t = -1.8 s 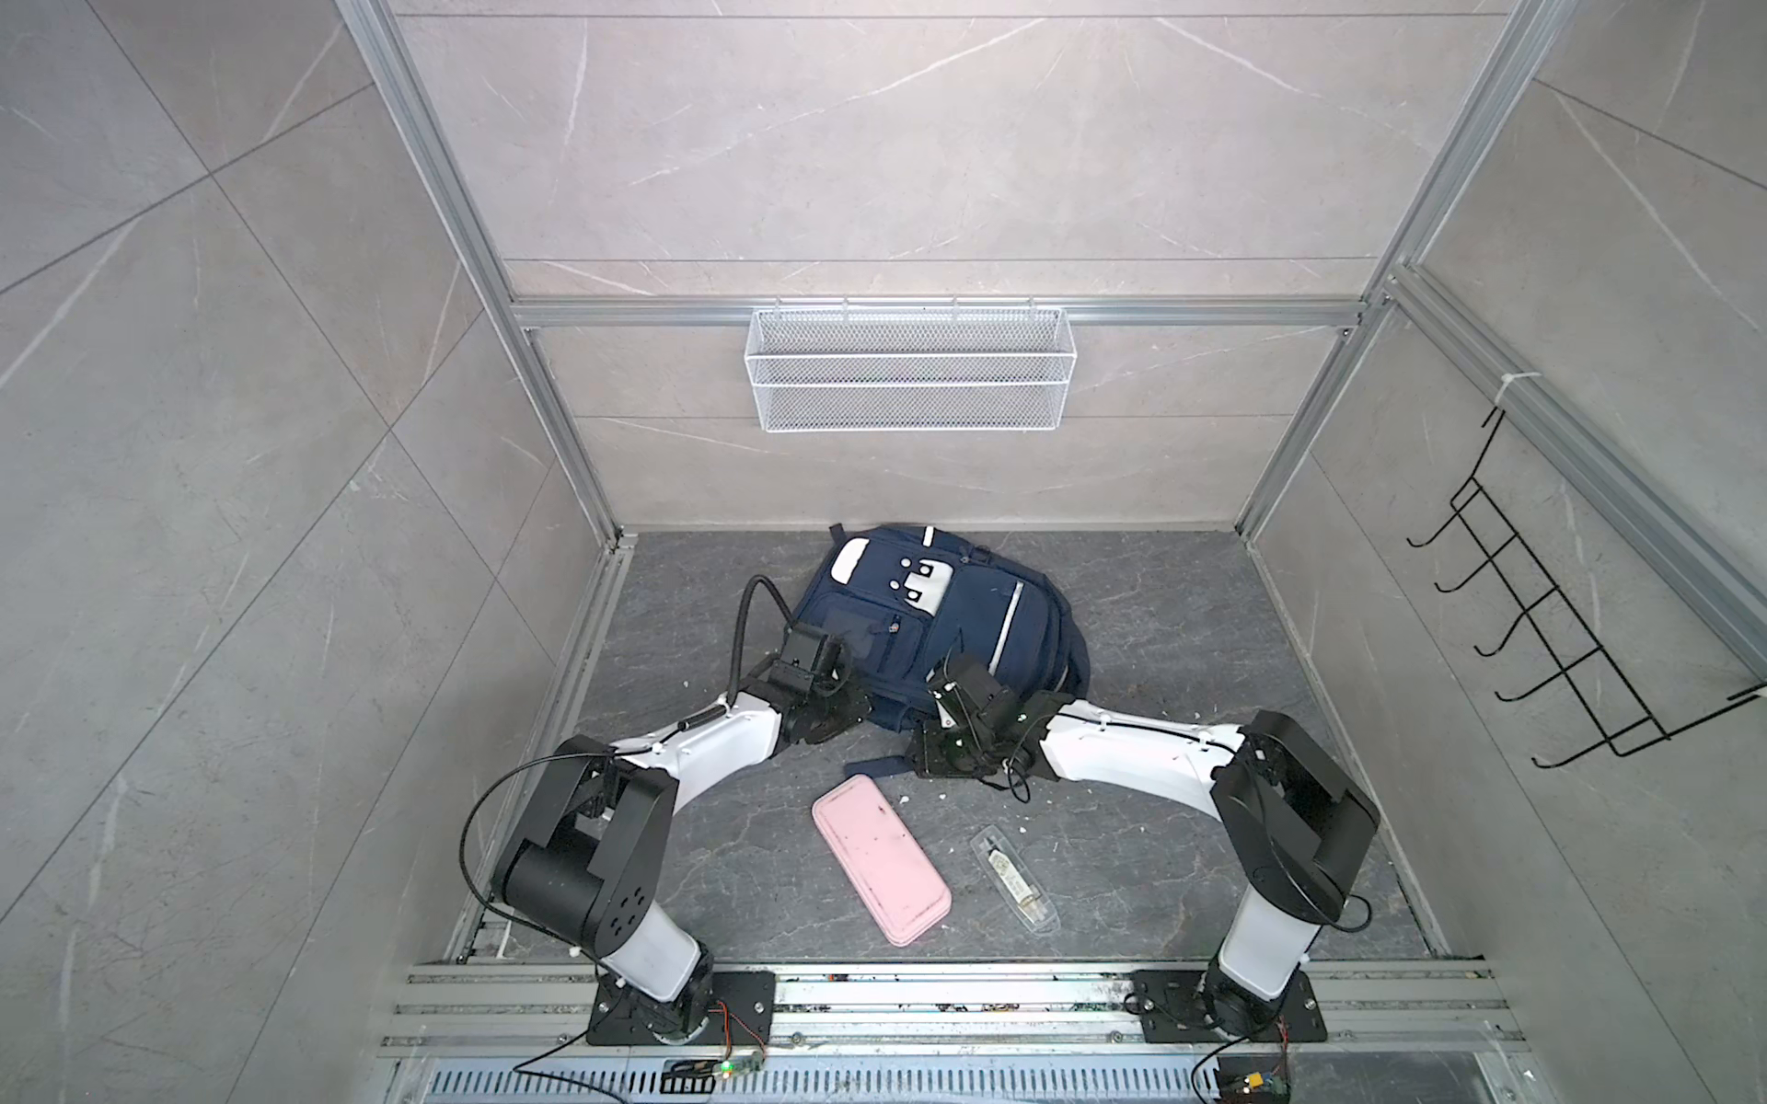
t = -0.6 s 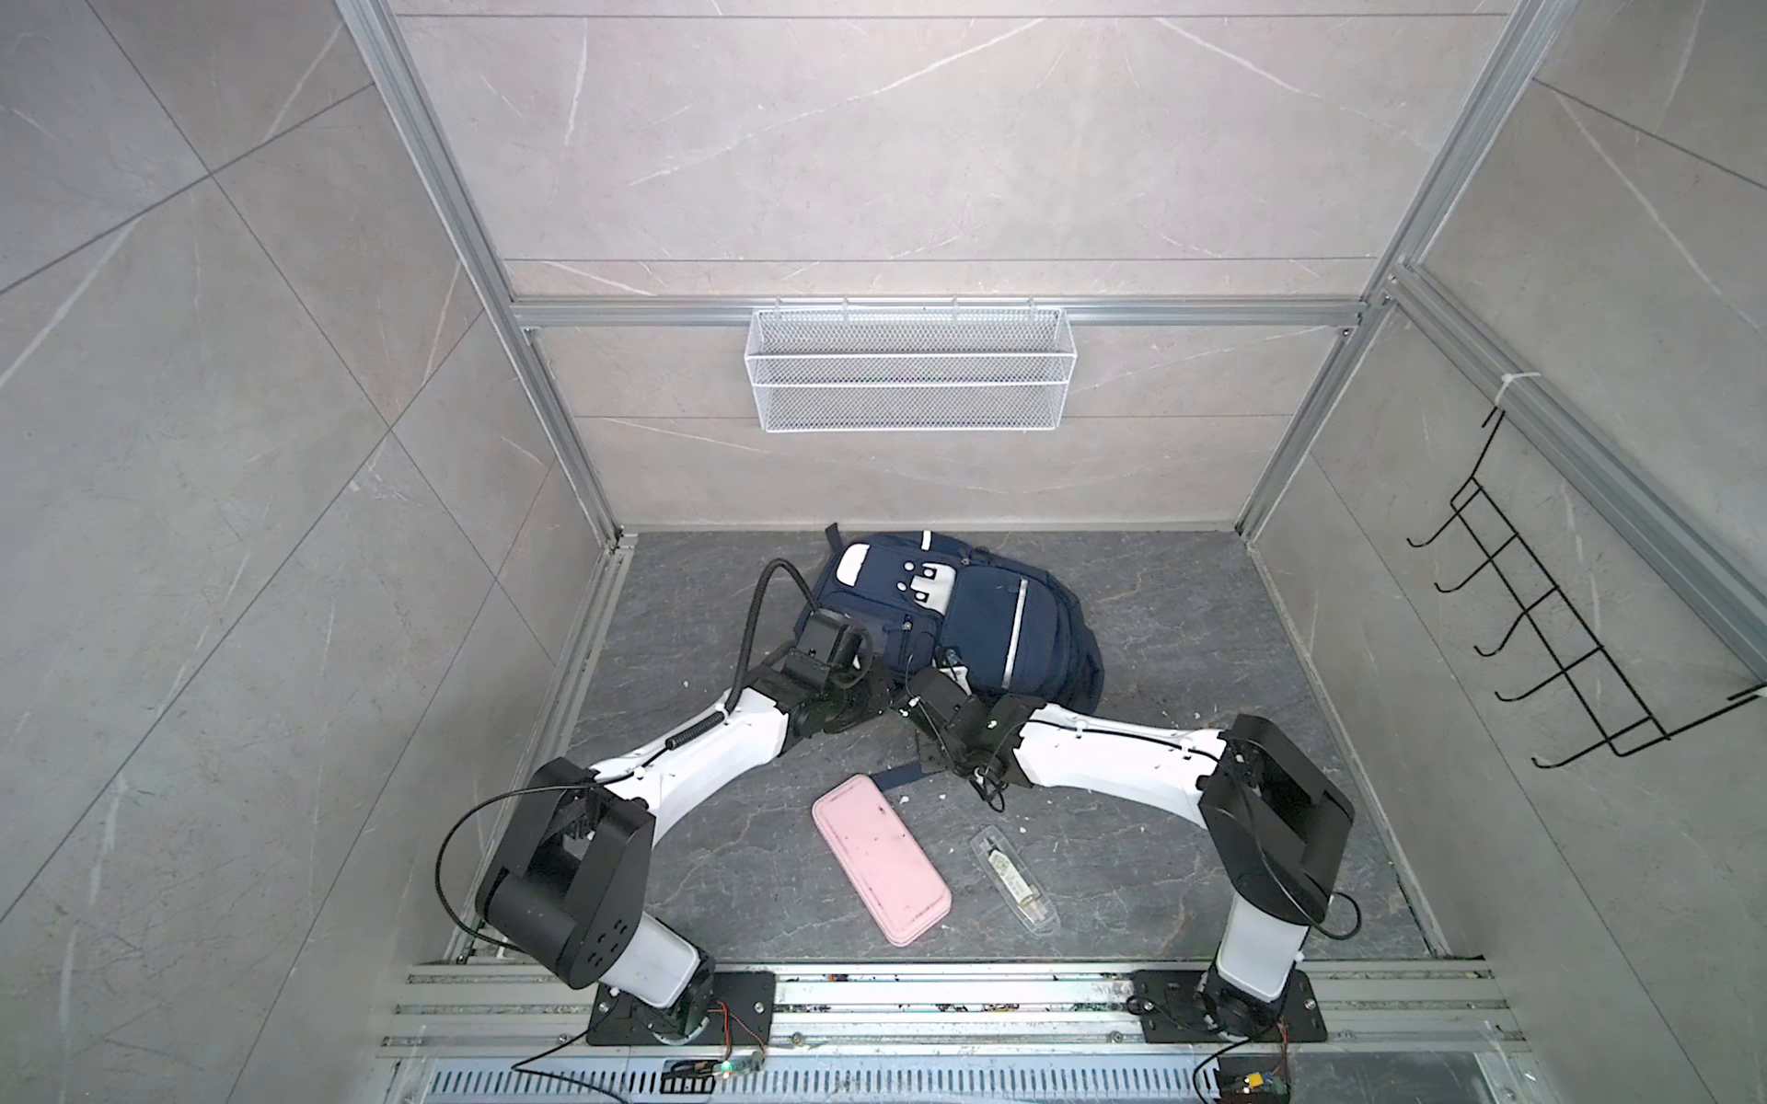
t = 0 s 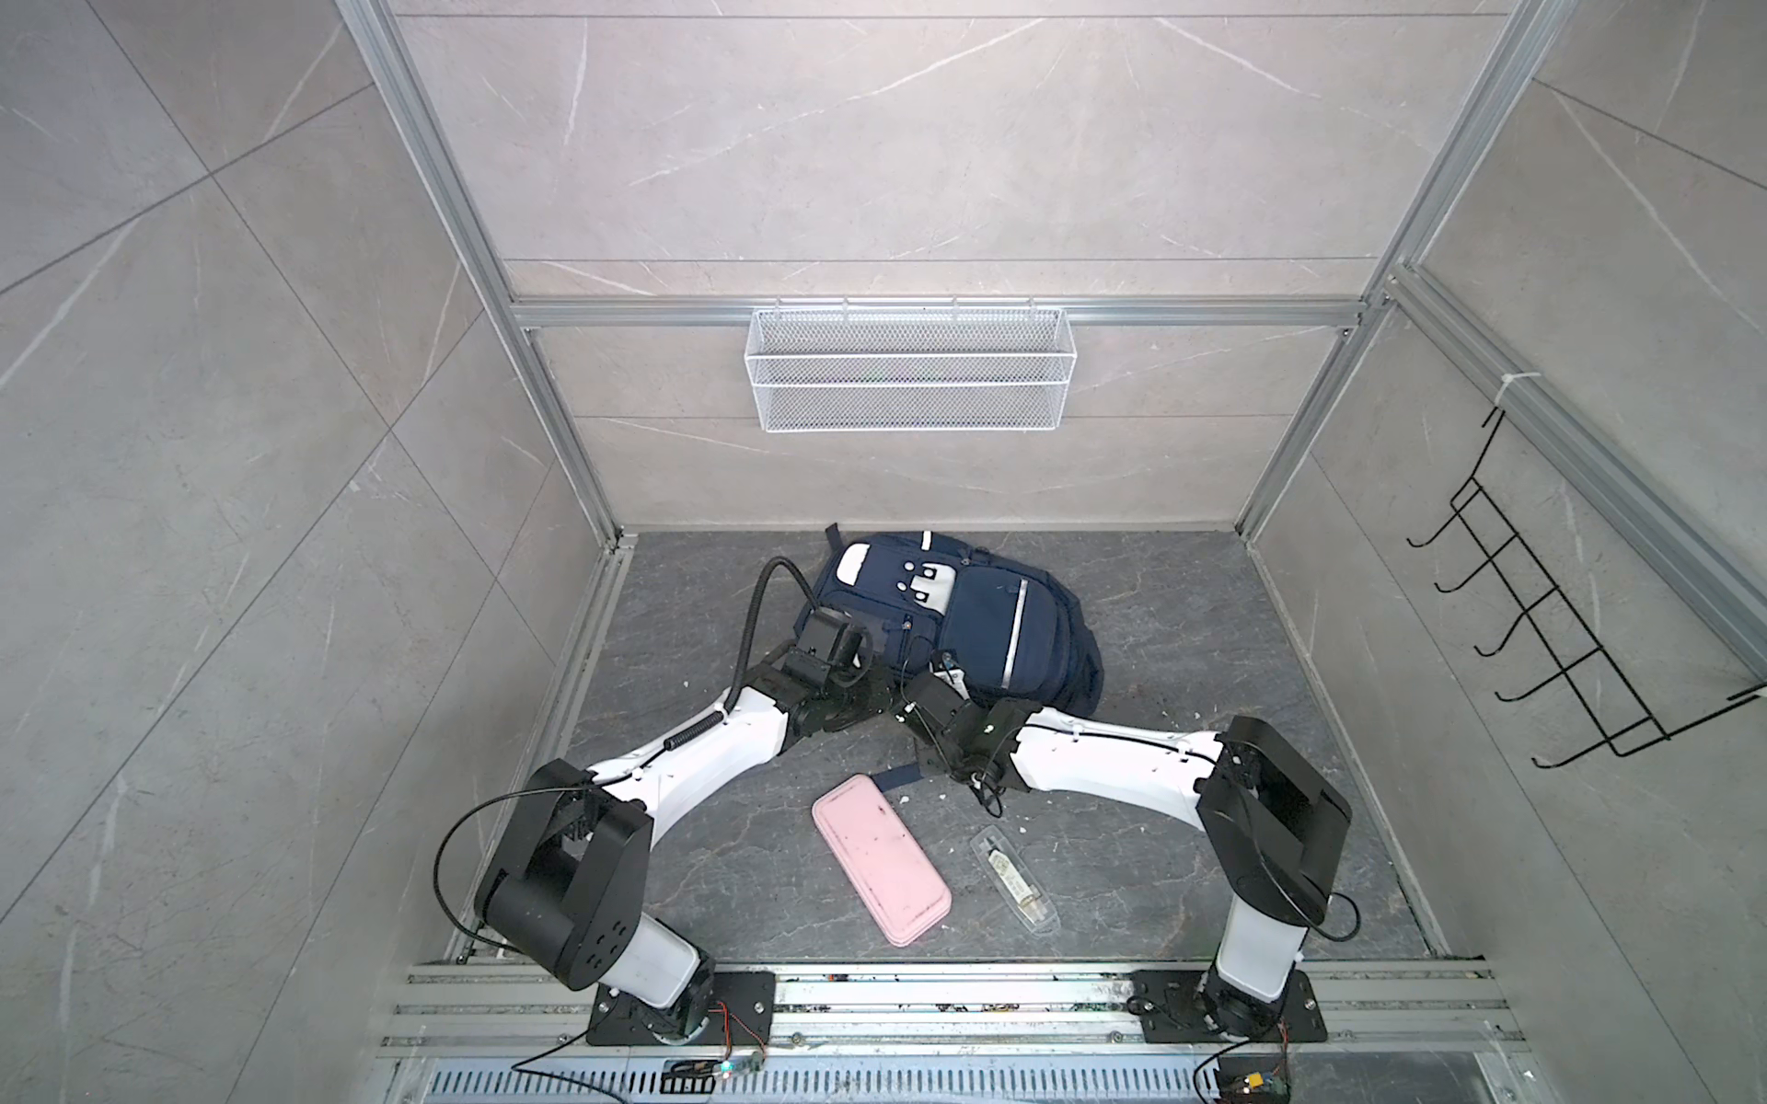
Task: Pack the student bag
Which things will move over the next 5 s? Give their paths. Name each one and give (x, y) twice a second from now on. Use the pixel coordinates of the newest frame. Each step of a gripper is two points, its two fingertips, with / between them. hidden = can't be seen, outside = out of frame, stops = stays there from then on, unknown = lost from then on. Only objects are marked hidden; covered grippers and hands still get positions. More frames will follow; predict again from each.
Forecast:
left gripper: (894, 690)/(886, 707) (881, 687)/(873, 704) (859, 687)/(850, 704) (836, 670)/(828, 685) (843, 677)/(835, 691) (894, 720)/(886, 734) (896, 719)/(886, 734) (871, 701)/(861, 718) (838, 673)/(830, 689) (865, 683)/(860, 699) (889, 711)/(883, 724)
right gripper: (903, 709)/(911, 698) (919, 734)/(928, 723) (936, 745)/(944, 734) (969, 747)/(979, 736) (982, 747)/(993, 736) (966, 745)/(977, 734) (961, 743)/(972, 732) (964, 741)/(975, 730) (967, 740)/(979, 729) (950, 744)/(960, 732) (930, 751)/(939, 737)

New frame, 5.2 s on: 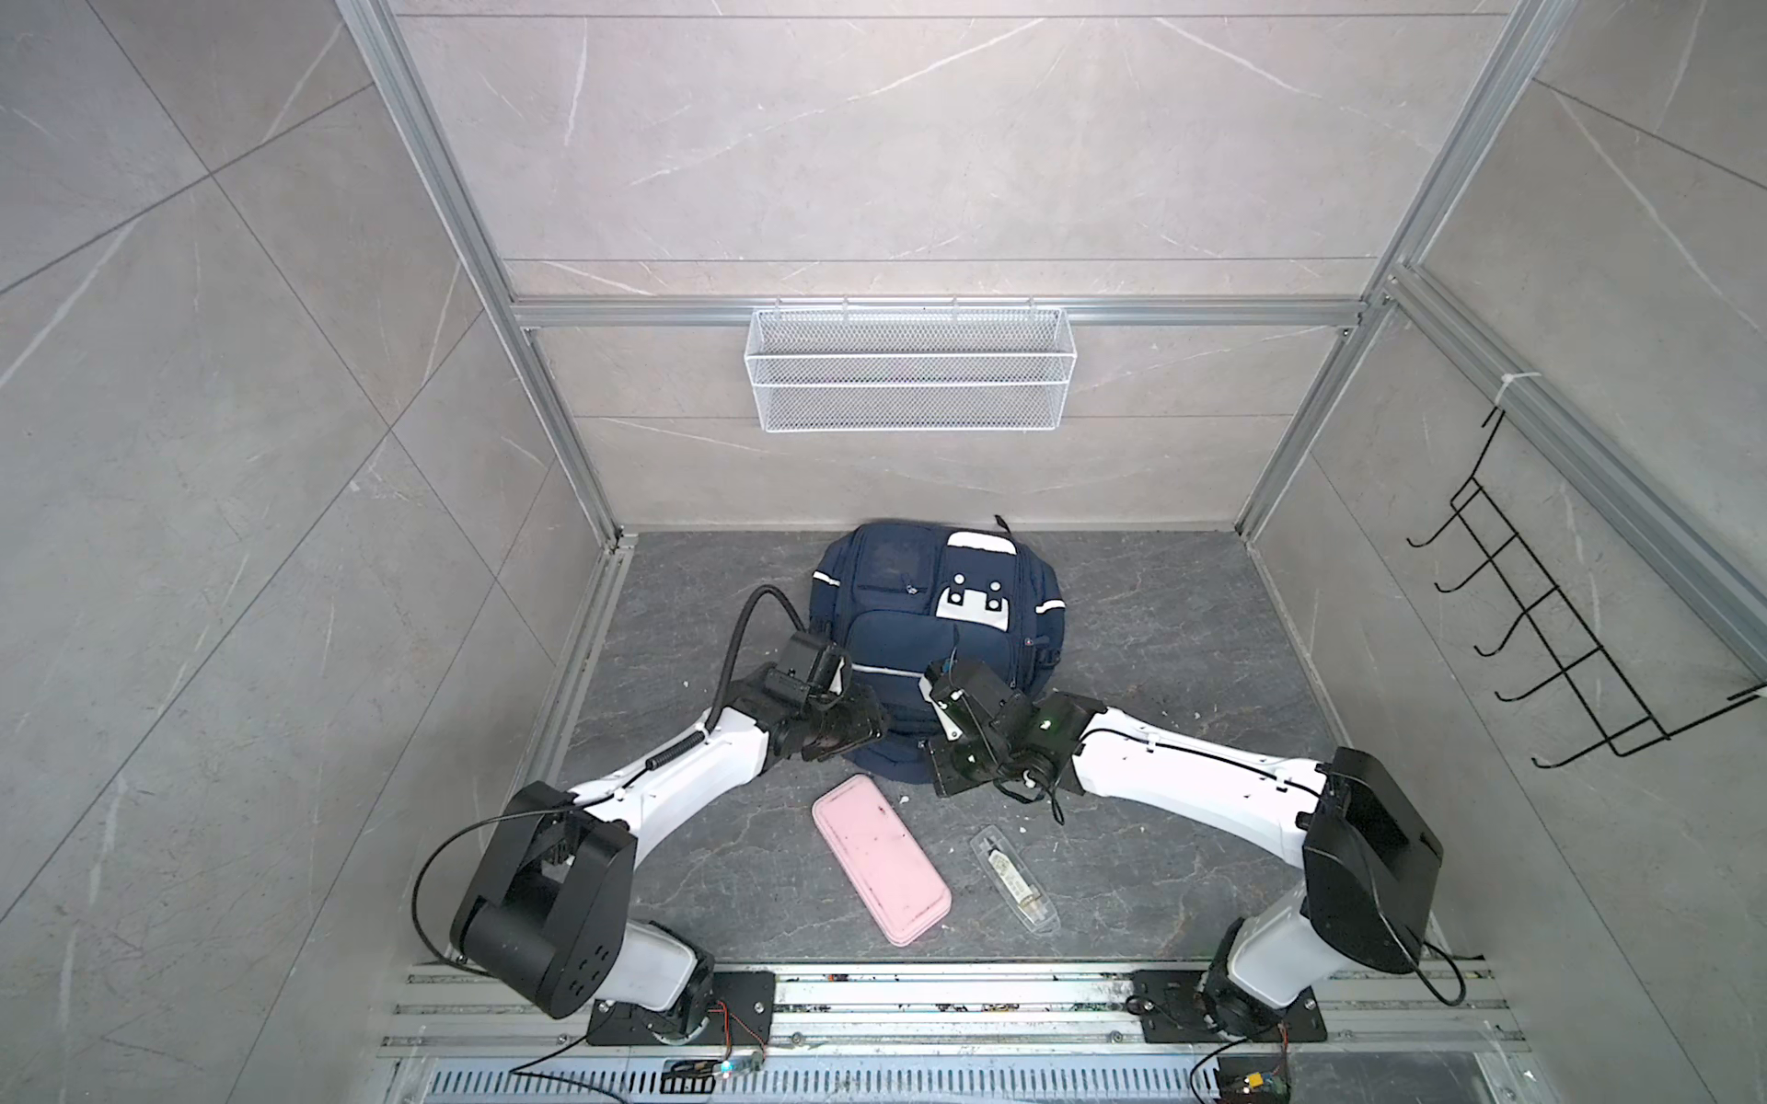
left gripper: (886, 715)/(881, 729) (883, 718)/(875, 734) (878, 709)/(870, 726) (881, 709)/(872, 726) (873, 720)/(864, 737) (873, 725)/(864, 742) (859, 719)/(851, 736) (838, 704)/(829, 720) stops
right gripper: (928, 751)/(936, 737) (919, 753)/(928, 740) (914, 753)/(922, 740) (906, 746)/(914, 732) (897, 751)/(906, 737) (900, 755)/(908, 742) (913, 758)/(922, 744) (936, 752)/(944, 738) (944, 742)/(950, 729) (889, 751)/(894, 737) (906, 748)/(911, 734)

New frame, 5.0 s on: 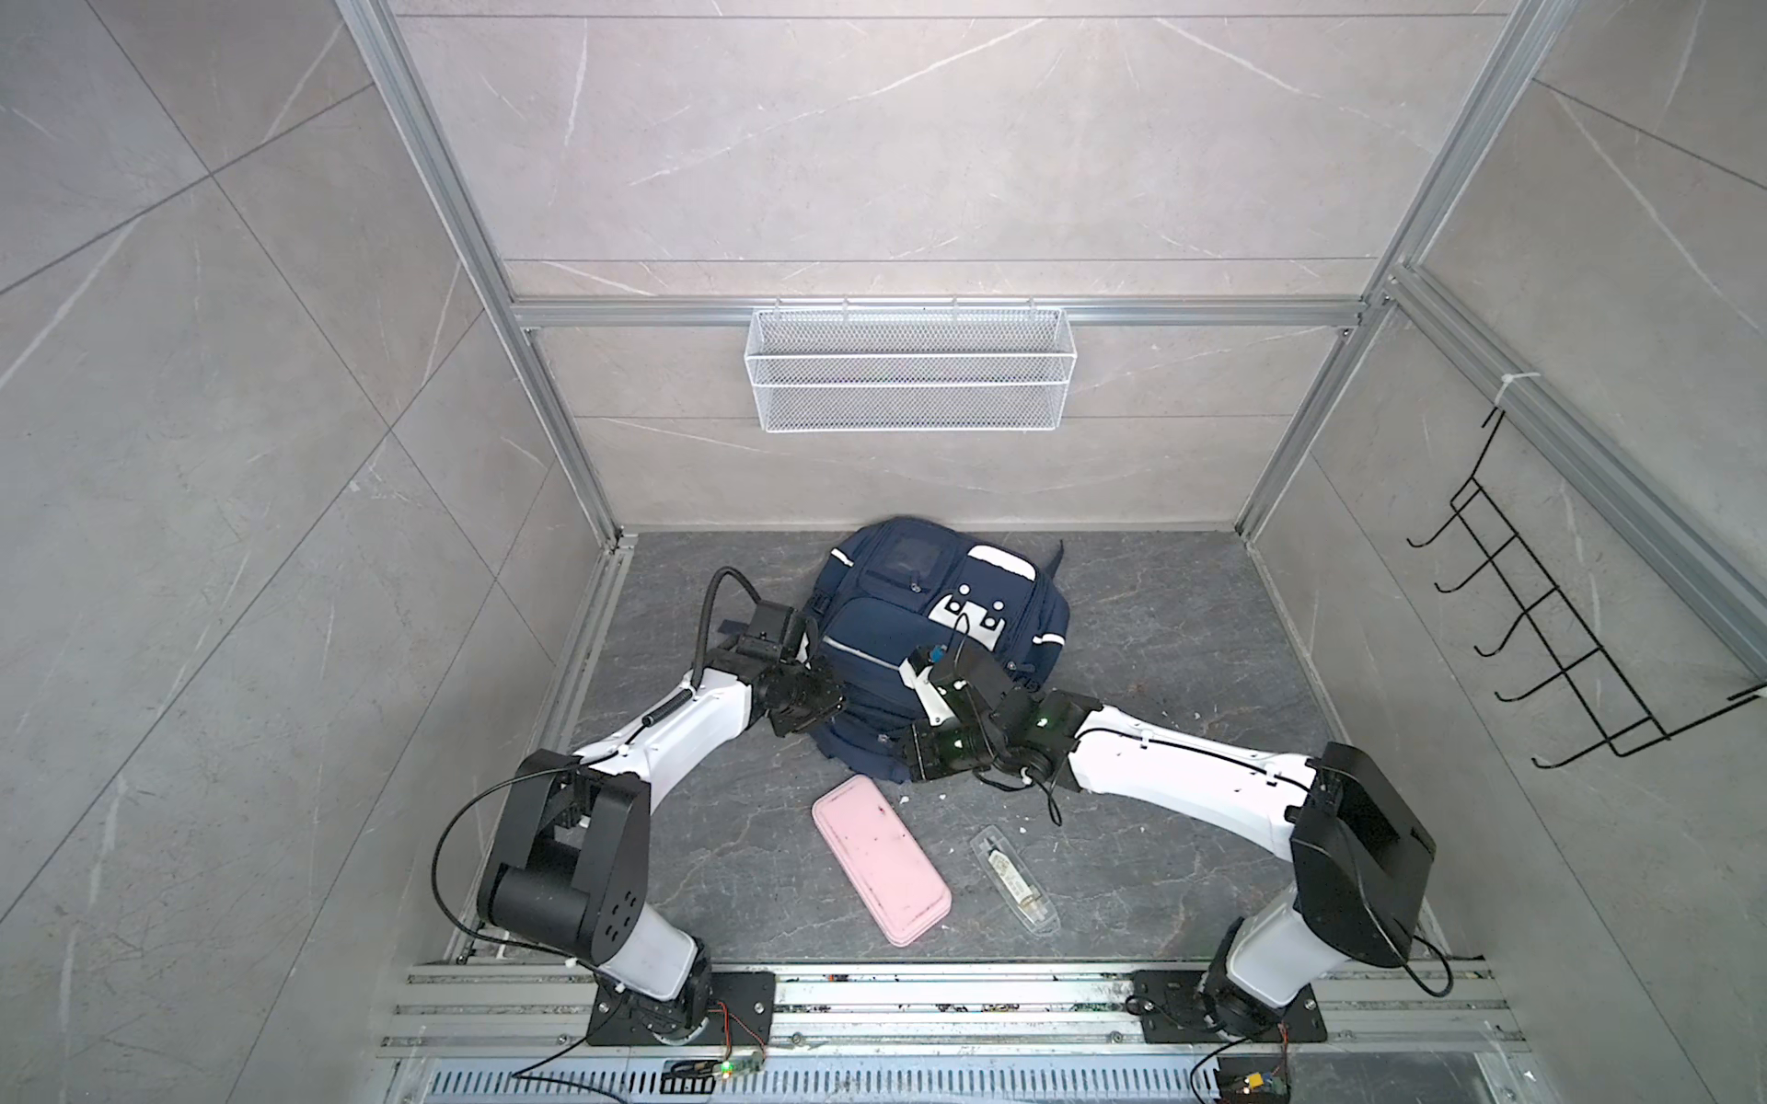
left gripper: (842, 696)/(834, 712) (867, 698)/(859, 715) (864, 701)/(859, 715) (861, 701)/(856, 715) (872, 716)/(864, 730) (867, 707)/(859, 722) (853, 697)/(845, 714) (821, 689)/(812, 705) (800, 686)/(791, 700) stops
right gripper: (906, 748)/(911, 734) (894, 734)/(897, 720) (908, 729)/(911, 715) (908, 729)/(911, 715) (907, 730)/(910, 716) (906, 735)/(909, 722) (922, 741)/(927, 727) (992, 734)/(997, 720) (1039, 708)/(1042, 694) (1030, 704)/(1033, 690) (1019, 716)/(1022, 703)

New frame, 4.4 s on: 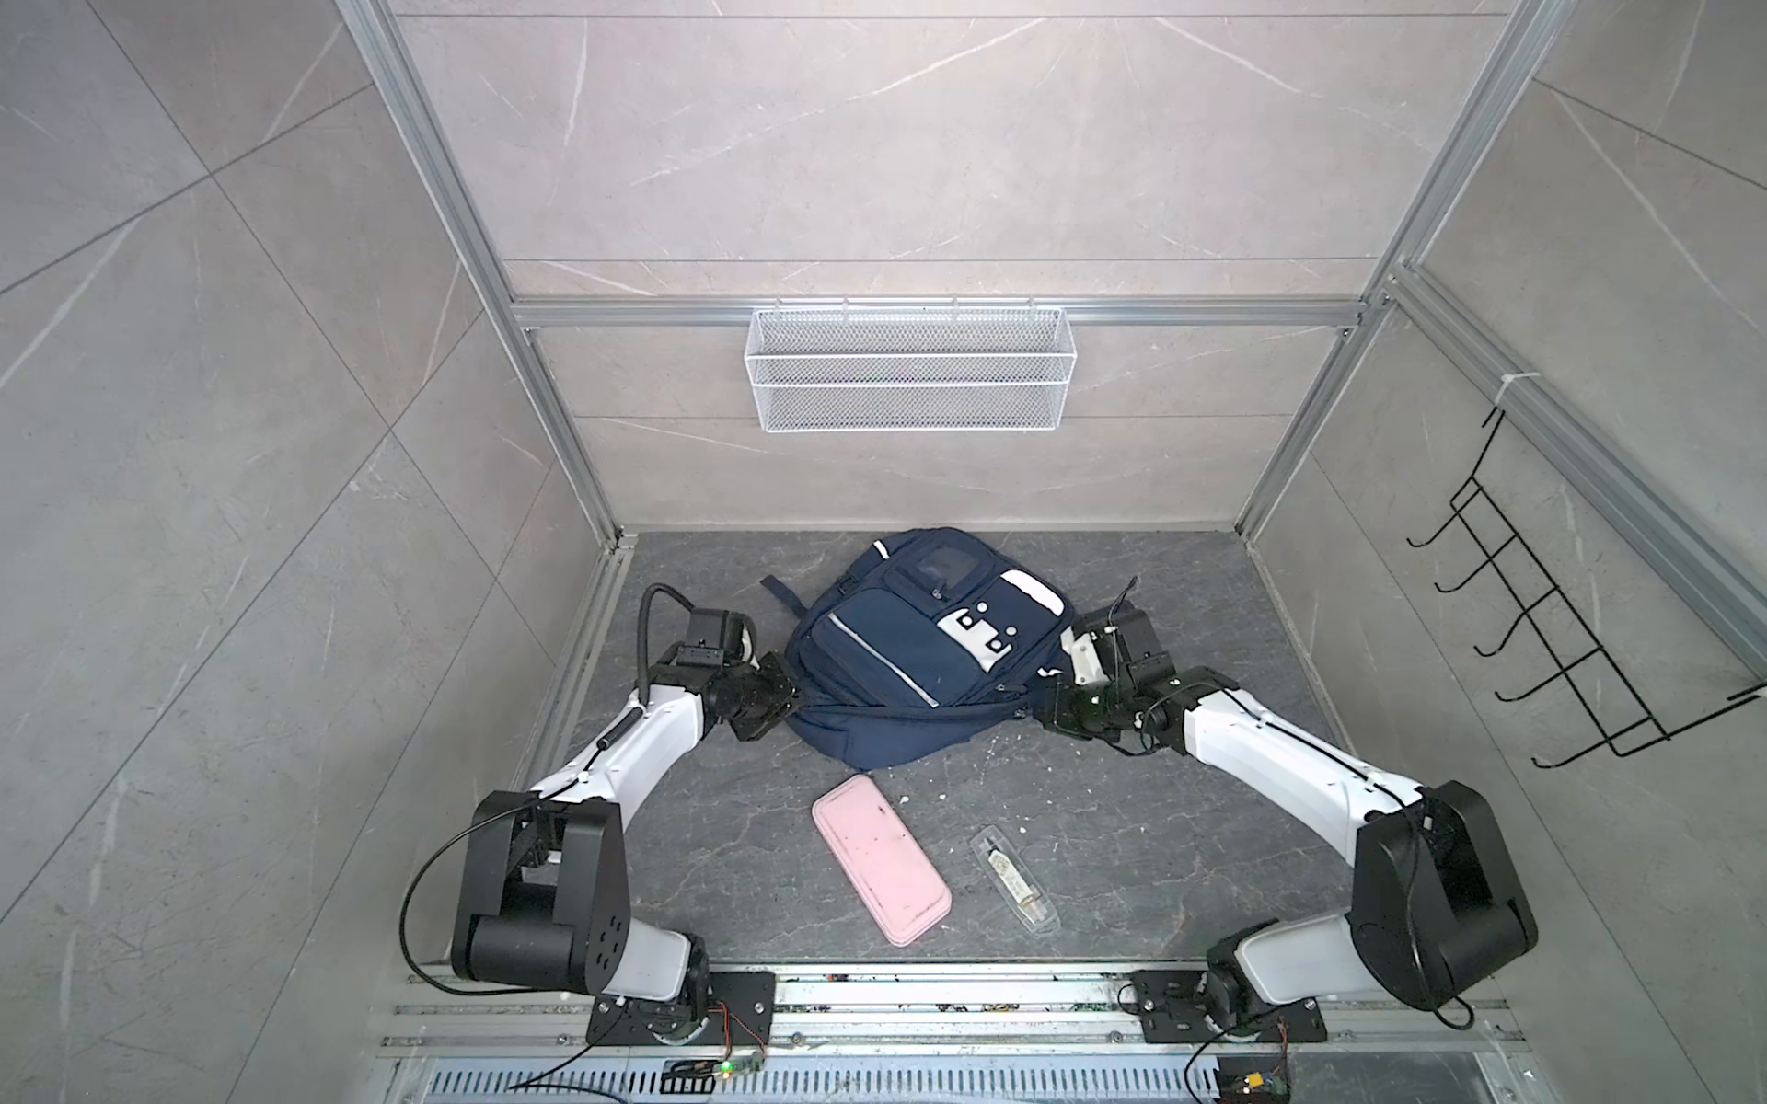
left gripper: (795, 693)/(787, 707) (796, 695)/(788, 708) (797, 696)/(789, 710) (798, 698)/(790, 712) (800, 698)/(792, 712) (801, 700)/(792, 714) (801, 704)/(792, 718) (801, 709)/(792, 723) (806, 712)/(798, 726) (822, 714)/(814, 728) (837, 717)/(828, 730)
right gripper: (1033, 701)/(1035, 687) (1022, 714)/(1024, 700) (1010, 727)/(1013, 713) (999, 740)/(1002, 726) (1001, 736)/(1004, 722) (996, 718)/(998, 704) (987, 710)/(989, 697) (979, 717)/(982, 703) (976, 718)/(979, 704) (971, 713)/(974, 699) (934, 751)/(937, 737)

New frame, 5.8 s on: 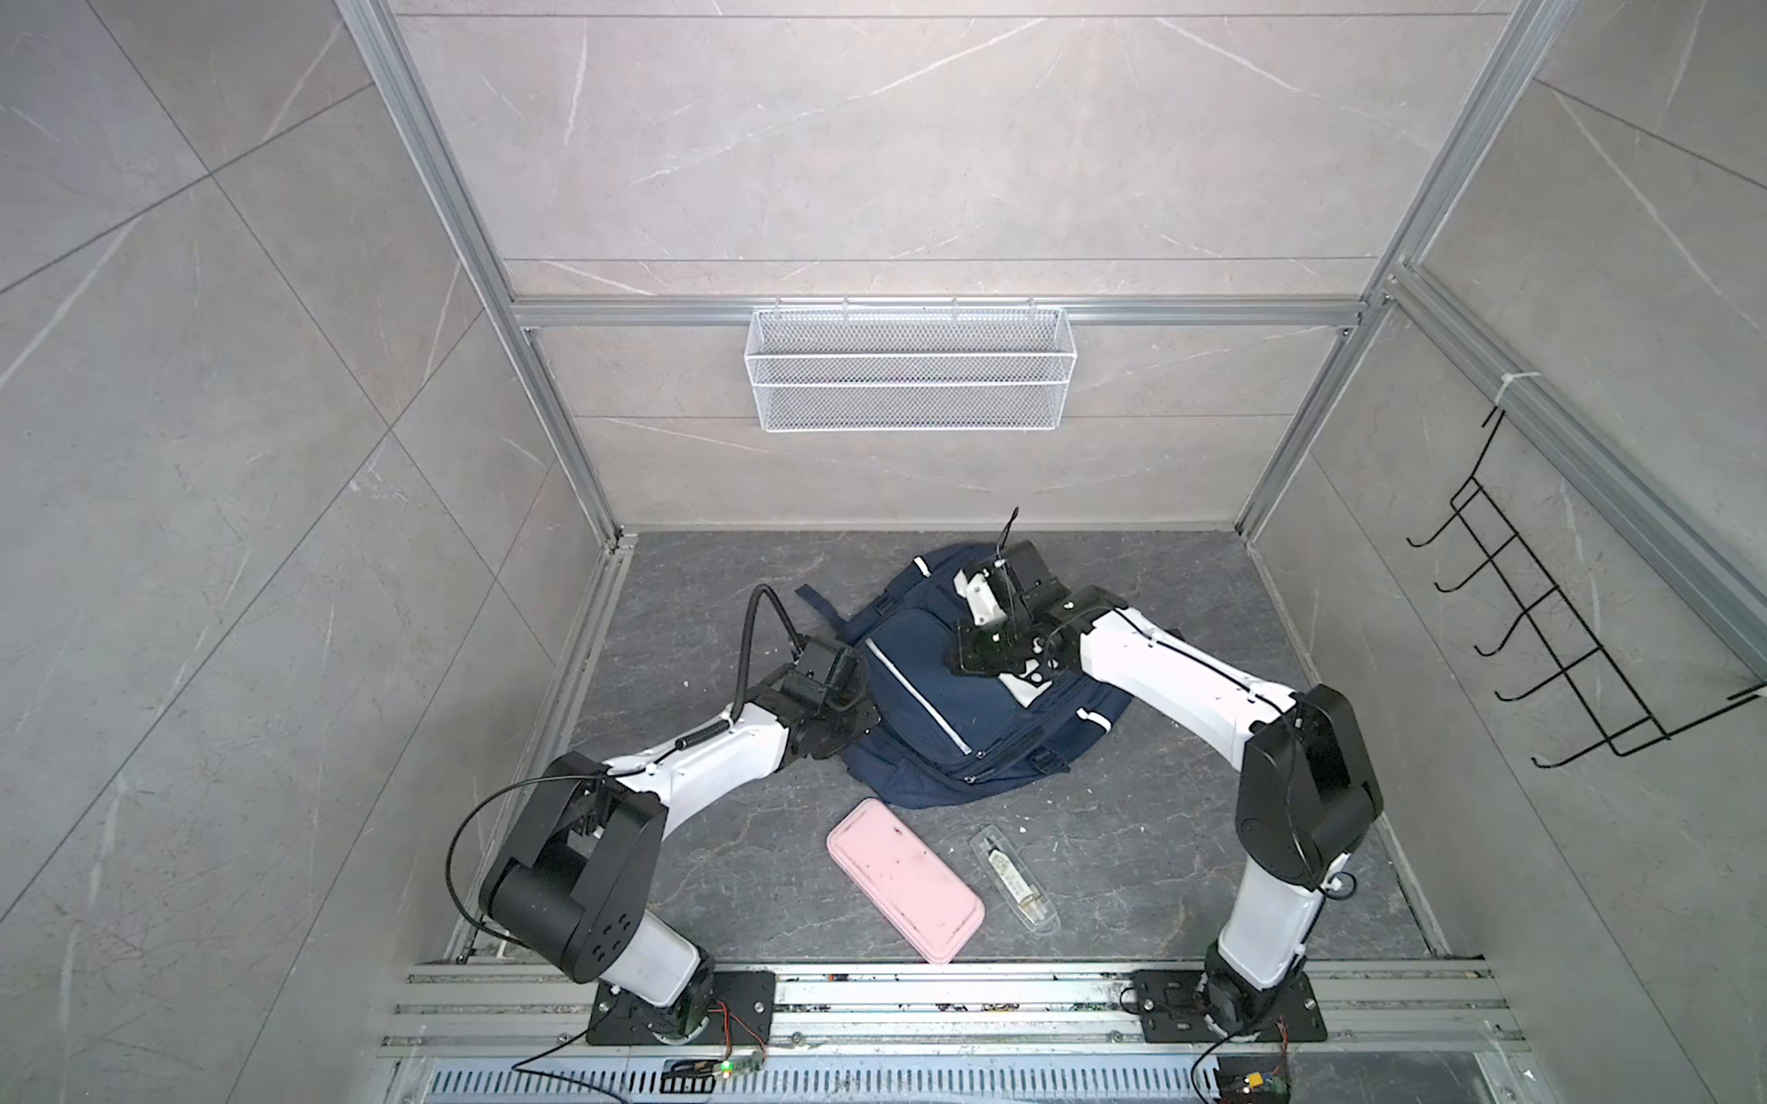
navy blue backpack: (972, 679) (969, 672) (968, 664) (972, 651) (976, 638) stops
left gripper: (878, 718)/(870, 731) (880, 680)/(870, 693) (883, 652)/(872, 666) (892, 643)/(882, 657) (900, 634)/(892, 648) (902, 623)/(894, 637) (904, 609)/(898, 622) (914, 600)/(908, 611) stops
right gripper: (955, 657)/(958, 643) (977, 703)/(980, 689) (993, 733)/(996, 719) (999, 730)/(1002, 716) (1006, 727)/(1009, 713) (1003, 731)/(1005, 717) (994, 731)/(997, 718) (991, 718)/(994, 705) (998, 720)/(1001, 706) (982, 718)/(985, 704) (972, 721)/(975, 707)

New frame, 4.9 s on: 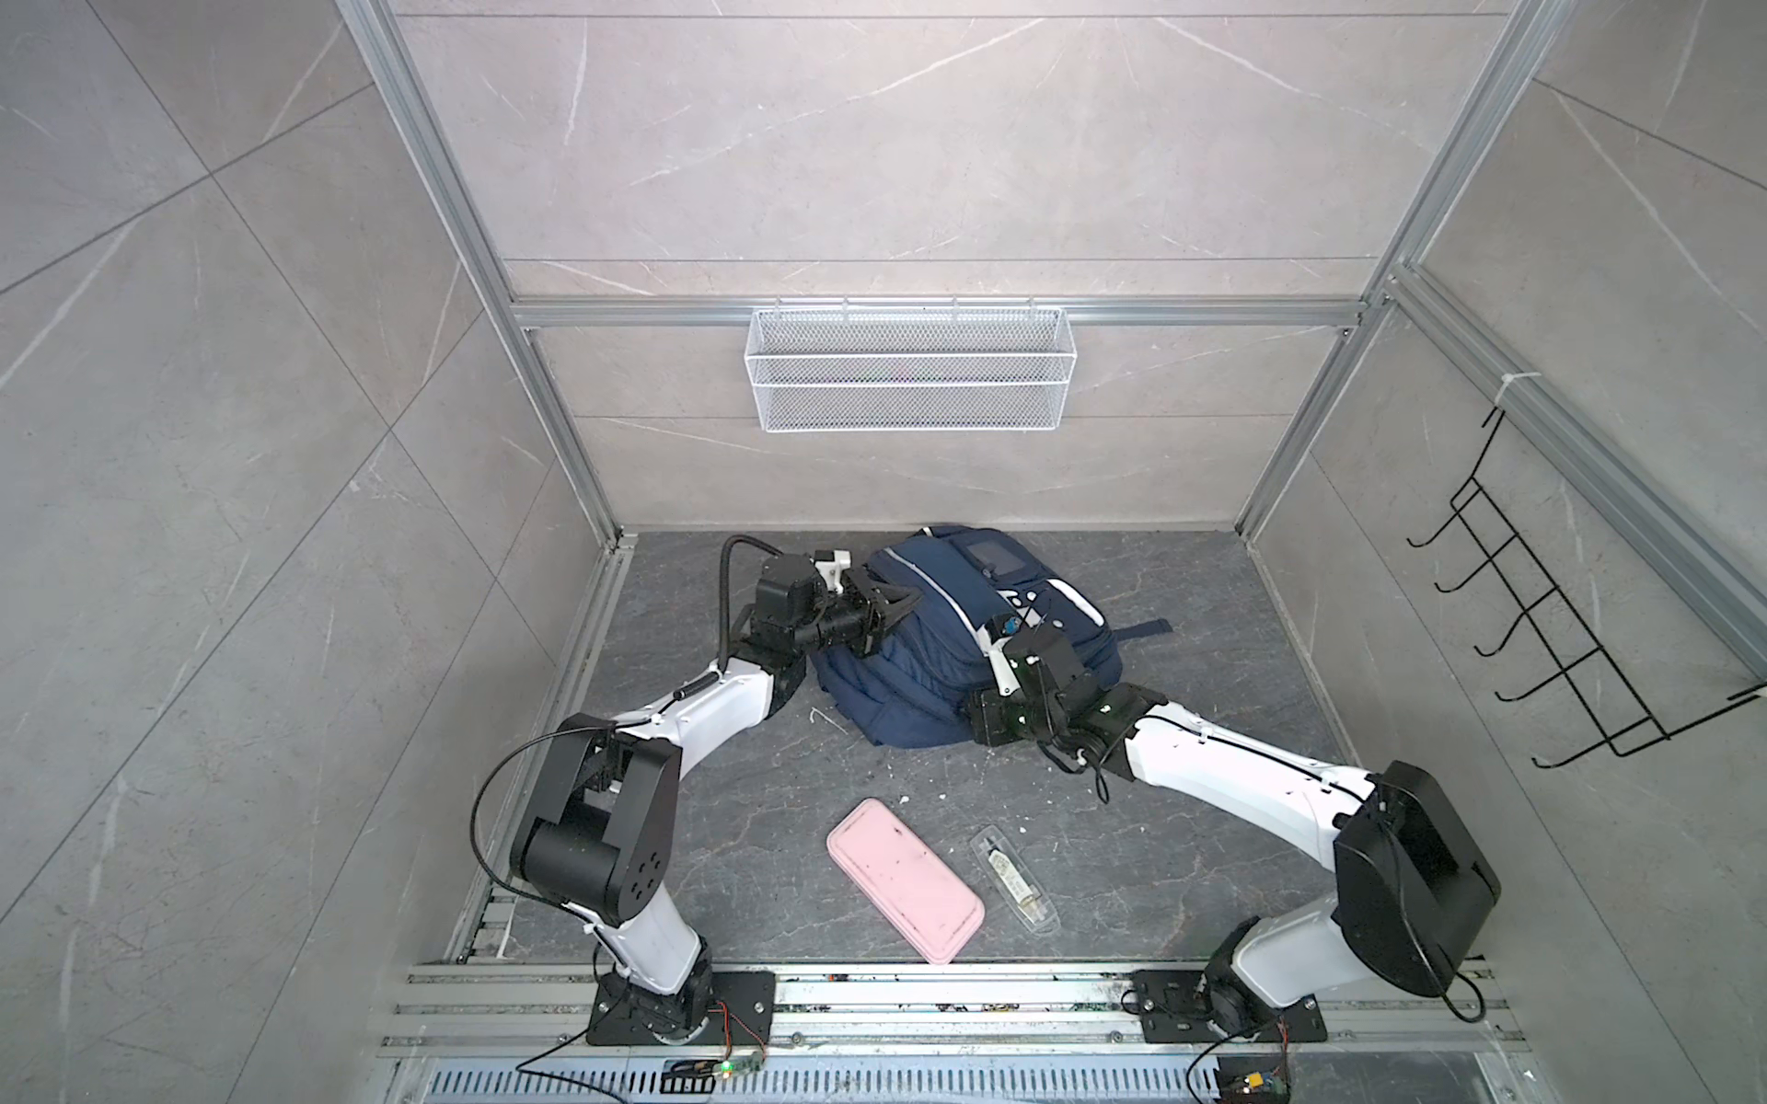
navy blue backpack: (966, 638) (966, 639) (966, 640) (966, 643) (964, 651) (932, 645) (946, 631) (1000, 630) stops
left gripper: (917, 599)/(911, 610) (915, 599)/(910, 610) (914, 599)/(908, 610) (914, 604)/(908, 615) (889, 645)/(884, 656) (879, 664)/(875, 676) (924, 667)/(924, 681) (956, 665)/(956, 679) stops
right gripper: (969, 720)/(972, 707) (981, 722)/(984, 708) (994, 723)/(997, 709) (936, 729)/(941, 715) (886, 699)/(888, 685) (899, 697)/(902, 684) (961, 691)/(964, 677) (993, 700)/(995, 686) (977, 713)/(980, 699) stops

